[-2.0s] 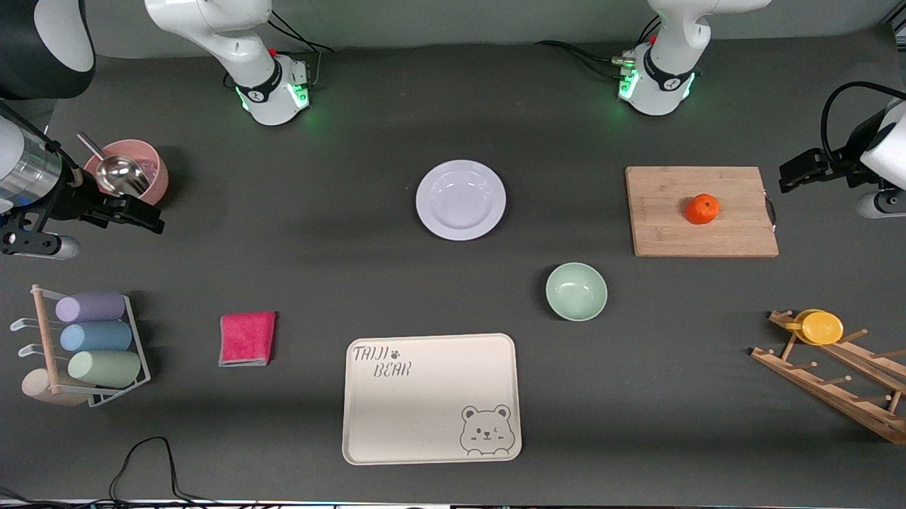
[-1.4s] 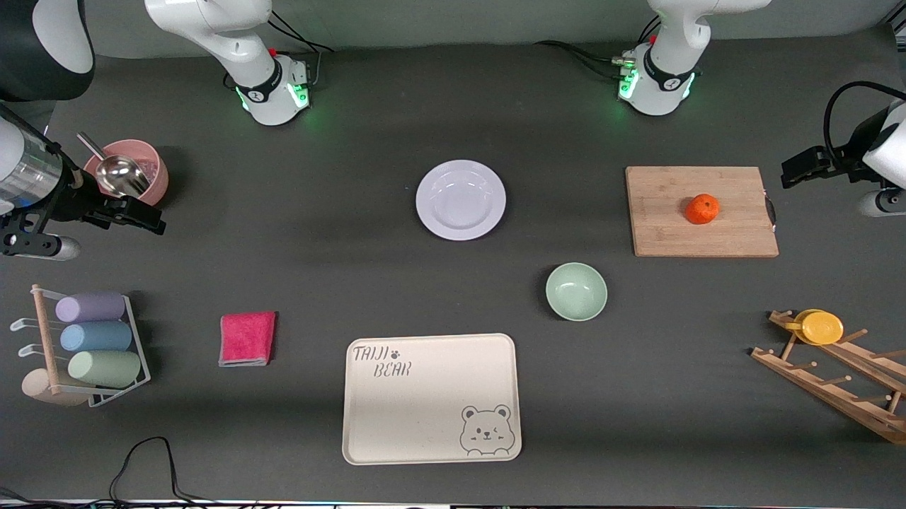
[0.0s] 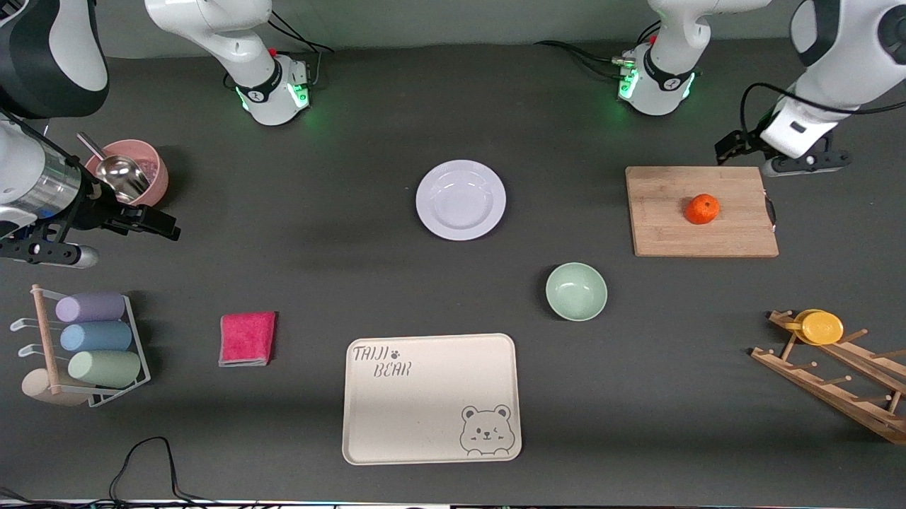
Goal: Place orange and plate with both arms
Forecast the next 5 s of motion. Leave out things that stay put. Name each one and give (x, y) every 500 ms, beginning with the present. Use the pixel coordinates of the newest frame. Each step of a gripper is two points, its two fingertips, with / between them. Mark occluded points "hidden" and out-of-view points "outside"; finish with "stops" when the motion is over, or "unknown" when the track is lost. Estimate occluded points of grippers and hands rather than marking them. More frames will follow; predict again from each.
orange: (702, 209) (702, 209) (702, 209) (702, 210) (708, 211) (740, 200) (767, 178) (638, 210) (506, 222) (464, 212) (460, 204)
robot's left gripper: (720, 162)/(764, 157) (694, 187)/(733, 184) (689, 210)/(725, 208) (687, 211)/(719, 209) (691, 215)/(718, 213) (721, 199)/(755, 198) (760, 173)/(804, 173) (622, 209)/(661, 204) (477, 228)/(507, 218) (437, 212)/(464, 205) (444, 200)/(469, 195)
robot's right gripper: (129, 230)/(176, 235) (130, 232)/(176, 237) (130, 232)/(176, 237) (129, 235)/(176, 239) (131, 235)/(176, 239) (132, 235)/(176, 240) (141, 236)/(181, 240) (173, 233)/(203, 238) (182, 231)/(211, 235) (192, 233)/(218, 236) (193, 235)/(217, 238)

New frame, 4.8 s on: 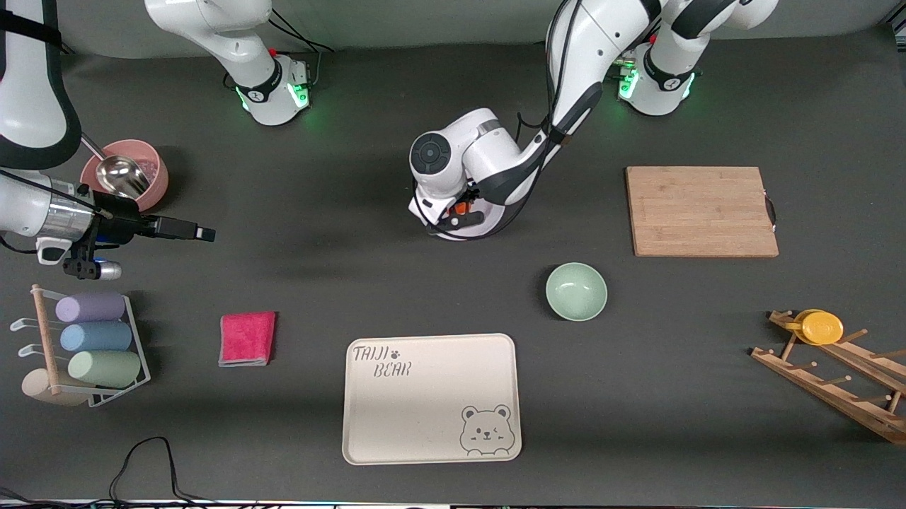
robot's left gripper: (443, 206)/(469, 200) (444, 200)/(469, 195) (450, 209)/(484, 200) (486, 224)/(525, 216) (572, 249)/(618, 241) (672, 258)/(723, 251) (739, 249)/(794, 243) (768, 247)/(826, 238) (768, 243)/(826, 235) (762, 240)/(821, 233) (763, 231)/(822, 224)
robot's right gripper: (188, 234)/(213, 236) (196, 238)/(220, 240) (203, 241)/(226, 243) (231, 254)/(251, 256) (246, 256)/(266, 259) (252, 259)/(272, 262) (260, 252)/(279, 255) (285, 246)/(298, 246) (329, 244)/(336, 241) (358, 239)/(369, 234) (368, 234)/(379, 226)

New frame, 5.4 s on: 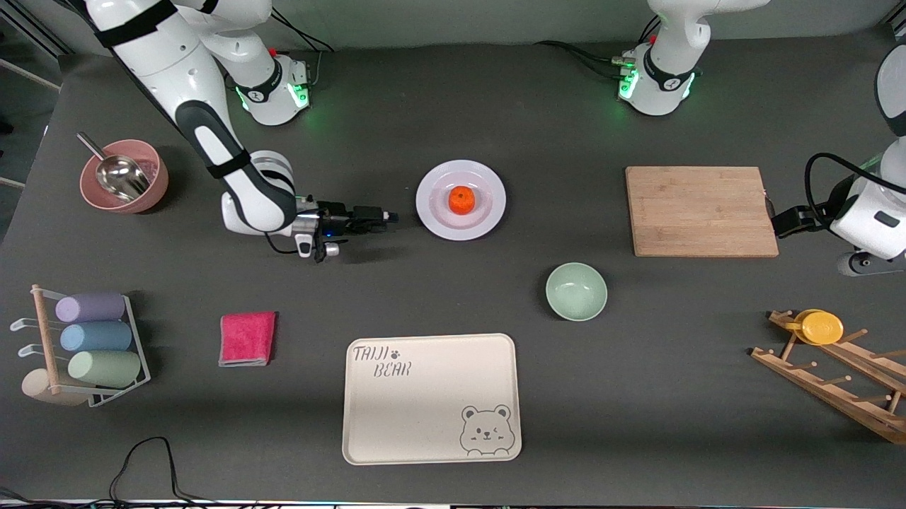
orange: (462, 201) (462, 201) (462, 200) (468, 211) (475, 236) (479, 253) (483, 280) (466, 343) (445, 389) (435, 405) (435, 405)
pale lavender plate: (460, 199) (460, 199) (461, 199) (464, 207) (467, 224) (471, 240) (473, 266) (458, 328) (436, 373) (425, 390) (424, 393)
robot's left gripper: (782, 233)/(845, 224) (787, 234)/(851, 225) (789, 233)/(853, 226) (778, 233)/(841, 226) (760, 236)/(820, 231) (748, 231)/(803, 226) (745, 229)/(800, 224) (747, 227)/(802, 222) (748, 226)/(803, 221) (747, 225)/(803, 220) (738, 236)/(792, 232)
robot's right gripper: (387, 226)/(397, 218) (412, 219)/(423, 211) (426, 214)/(436, 207) (433, 218)/(434, 217) (434, 238)/(434, 238) (437, 247)/(437, 247) (434, 279)/(435, 279) (412, 342)/(413, 342) (387, 389)/(387, 389) (384, 403)/(384, 404) (385, 405)/(386, 405)

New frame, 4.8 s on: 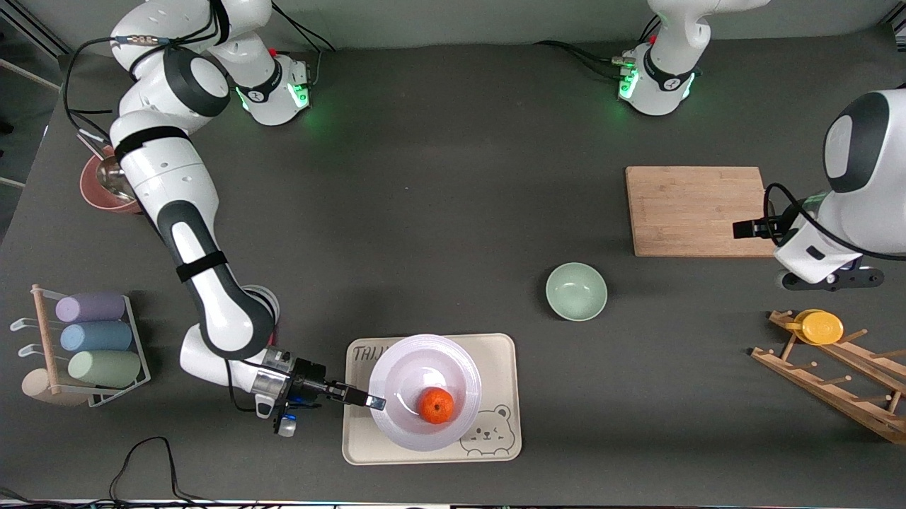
robot's left gripper: (743, 230)/(798, 226) (734, 242)/(787, 238) (736, 242)/(788, 238) (736, 242)/(789, 238) (744, 241)/(797, 237) (763, 203)/(821, 197) (764, 186)/(823, 181) (752, 177)/(810, 173) (752, 175)/(811, 170) (763, 181)/(822, 176) (761, 183)/(820, 178)
robot's right gripper: (384, 405)/(384, 405) (386, 405)/(386, 405) (383, 405)/(386, 404) (363, 408)/(382, 401) (340, 404)/(369, 392) (282, 376)/(322, 362) (214, 306)/(262, 299) (159, 262)/(210, 260) (132, 222)/(182, 225) (125, 220)/(174, 225) (111, 213)/(157, 222)

